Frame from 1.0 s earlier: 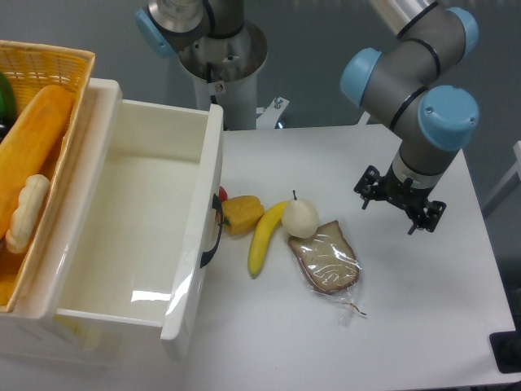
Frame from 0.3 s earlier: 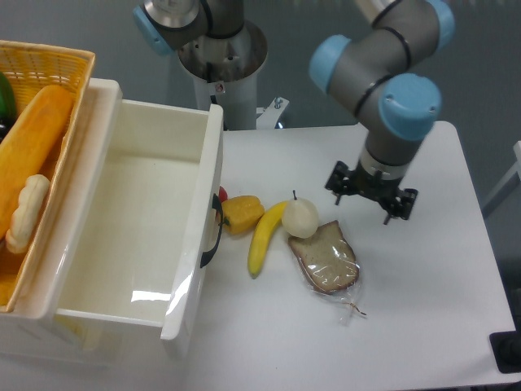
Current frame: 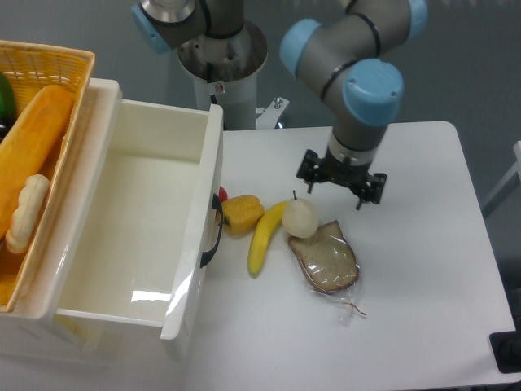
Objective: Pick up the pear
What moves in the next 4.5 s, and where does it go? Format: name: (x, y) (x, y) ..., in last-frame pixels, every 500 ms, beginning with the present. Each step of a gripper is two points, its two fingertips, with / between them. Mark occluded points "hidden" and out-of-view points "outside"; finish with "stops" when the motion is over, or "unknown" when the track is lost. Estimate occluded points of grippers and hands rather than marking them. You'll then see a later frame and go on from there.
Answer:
pale pear: (300, 218) (300, 218) (300, 218) (300, 218) (300, 218) (300, 219) (306, 218) (337, 226) (379, 228) (398, 225)
gripper: (356, 205)/(312, 191) (320, 188)/(279, 174) (316, 195)/(279, 182) (312, 196)/(284, 187) (306, 195)/(290, 190) (306, 194)/(293, 190) (304, 193)/(304, 193) (328, 196)/(328, 196) (386, 198)/(386, 198) unknown

